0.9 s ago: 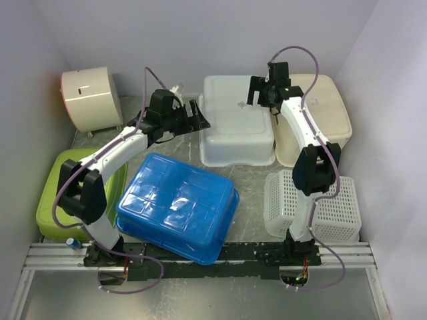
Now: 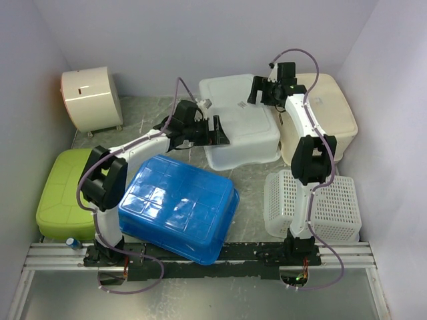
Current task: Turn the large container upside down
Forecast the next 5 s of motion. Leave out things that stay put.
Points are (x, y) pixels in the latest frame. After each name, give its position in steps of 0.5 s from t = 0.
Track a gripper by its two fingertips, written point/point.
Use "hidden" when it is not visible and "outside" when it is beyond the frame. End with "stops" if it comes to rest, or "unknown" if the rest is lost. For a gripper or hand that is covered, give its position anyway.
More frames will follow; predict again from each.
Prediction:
large translucent white tub: (240, 123) (239, 125) (238, 125) (232, 125) (217, 126) (203, 127) (206, 124) (207, 123) (207, 122) (207, 120) (210, 117)
blue plastic tub: (177, 209) (177, 210) (177, 210) (177, 210) (177, 212) (177, 215) (177, 213) (178, 212) (182, 201) (187, 191) (193, 183)
robot's left gripper: (215, 144)/(230, 143) (215, 153)/(231, 156) (206, 147)/(224, 148) (206, 148)/(223, 148) (203, 154)/(220, 156) (205, 156)/(221, 157) (215, 139)/(231, 142) (171, 150)/(191, 153) (143, 168)/(167, 164) (148, 162)/(171, 158) (153, 141)/(177, 139)
robot's right gripper: (247, 102)/(266, 104) (217, 109)/(234, 107) (253, 98)/(274, 100) (246, 105)/(265, 107) (226, 105)/(242, 104) (210, 99)/(229, 97) (253, 90)/(279, 91) (219, 168)/(238, 159) (192, 201)/(211, 185) (210, 164)/(233, 156) (213, 144)/(238, 136)

